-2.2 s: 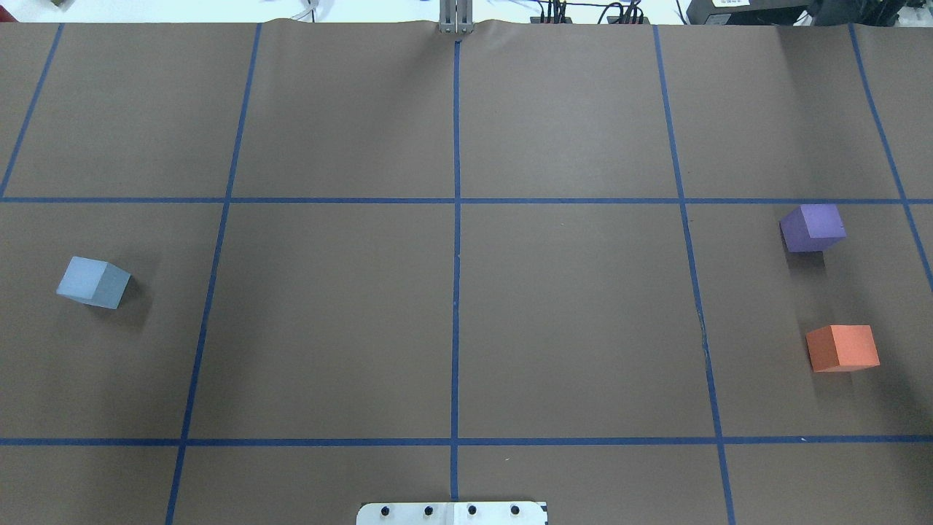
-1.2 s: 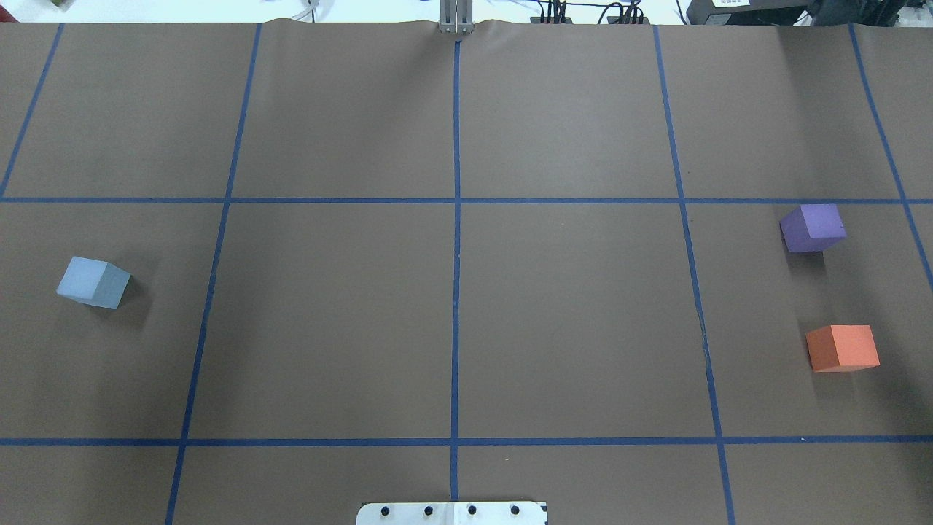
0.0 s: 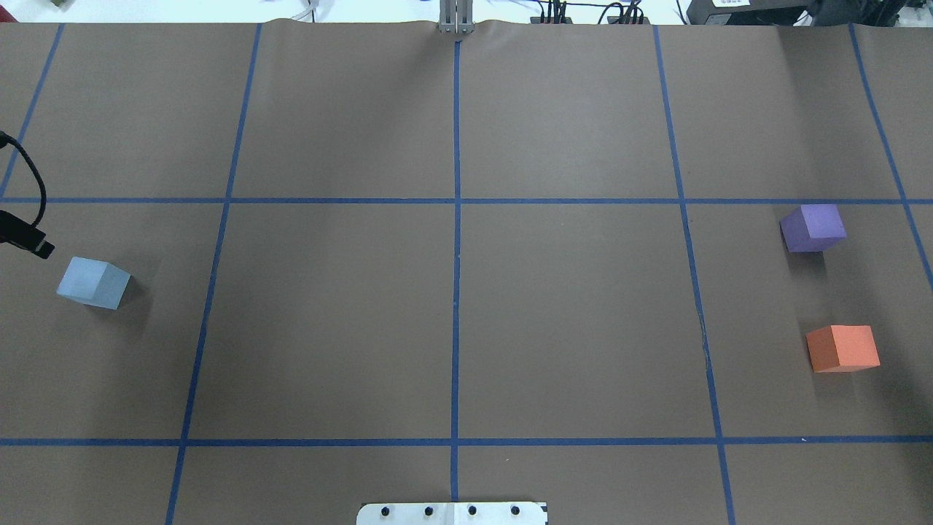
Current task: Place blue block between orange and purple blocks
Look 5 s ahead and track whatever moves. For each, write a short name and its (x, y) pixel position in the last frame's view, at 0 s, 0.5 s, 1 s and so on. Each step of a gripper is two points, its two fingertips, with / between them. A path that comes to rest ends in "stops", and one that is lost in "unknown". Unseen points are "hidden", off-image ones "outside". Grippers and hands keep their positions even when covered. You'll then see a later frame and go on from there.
light blue block: (93, 283) (93, 283) (93, 283) (95, 284) (111, 285) (208, 280) (304, 275) (411, 272) (506, 276) stops
robot's left gripper: outside/(47, 252) (36, 248)/(84, 263) (51, 261)/(100, 274) (65, 272)/(112, 282) (85, 279)/(114, 284) (140, 249)/(169, 247) (288, 257)/(319, 251) (445, 274)/(476, 268) (490, 276)/(520, 273) (489, 281)/(522, 279) (481, 267)/(537, 263)
robot's right gripper: outside outside outside outside outside outside outside outside (931, 235)/outside (919, 232)/outside (913, 227)/outside

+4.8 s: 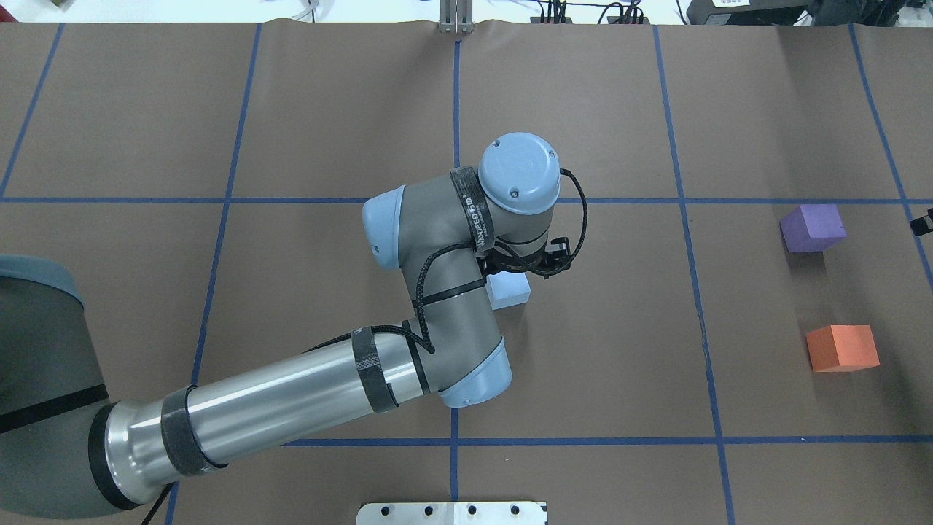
light blue block: (506, 281) (506, 281) (506, 281) (506, 281) (506, 281) (506, 281) (506, 281) (506, 281) (522, 272) (599, 239) (726, 231)
robot's left gripper: (482, 273)/(535, 270) (443, 256)/(500, 251) (312, 249)/(371, 246) (213, 241)/(271, 242) (186, 246)/(245, 246) (185, 246)/(245, 246) (185, 246)/(245, 246) (182, 248)/(242, 247) (181, 247)/(241, 247) (170, 250)/(231, 250) (163, 253)/(223, 252)
robot's right gripper: (916, 230)/outside (872, 207)/(923, 202) (701, 183)/(755, 185) (538, 222)/(595, 223) (486, 244)/(541, 240) (483, 257)/(537, 248) (478, 273)/(530, 260) (479, 281)/(528, 268) (492, 269)/(522, 262) (583, 228)/(613, 225) (710, 213)/(742, 214)

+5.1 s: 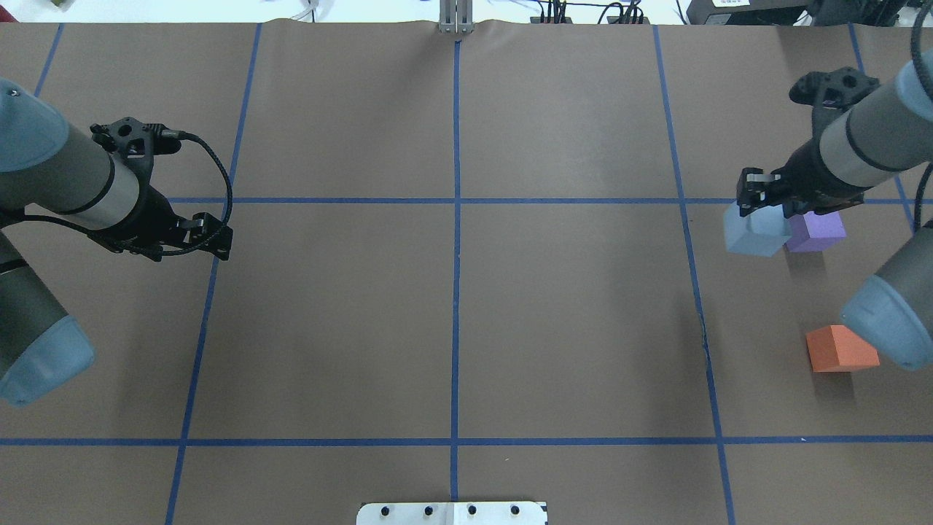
light blue block: (757, 229) (821, 249) (834, 263) (833, 271) (835, 276) (837, 279) (830, 277) stops
robot's right gripper: (736, 211)/(769, 215) (811, 233)/(844, 236) (823, 248)/(856, 251) (821, 260)/(851, 262) (826, 265)/(855, 268) (825, 266)/(854, 268) (819, 265)/(847, 267) (813, 265)/(846, 267) (811, 267)/(850, 269) (806, 269)/(857, 271) (815, 265)/(869, 266)

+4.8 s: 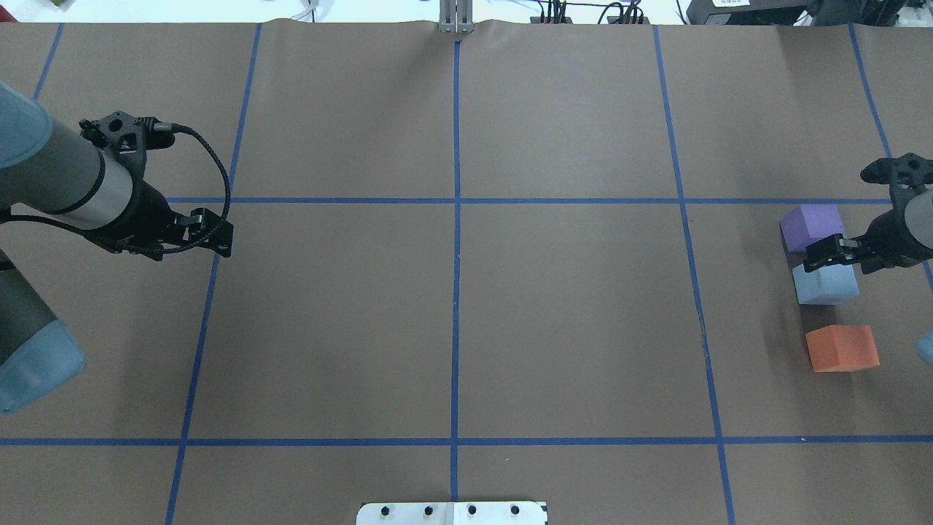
robot's left gripper: (162, 252)/(224, 249) (152, 245)/(214, 242) (32, 205)/(95, 207) outside outside stops
robot's right gripper: (808, 267)/(861, 269) (861, 236)/(916, 241) outside outside outside outside outside outside outside outside outside

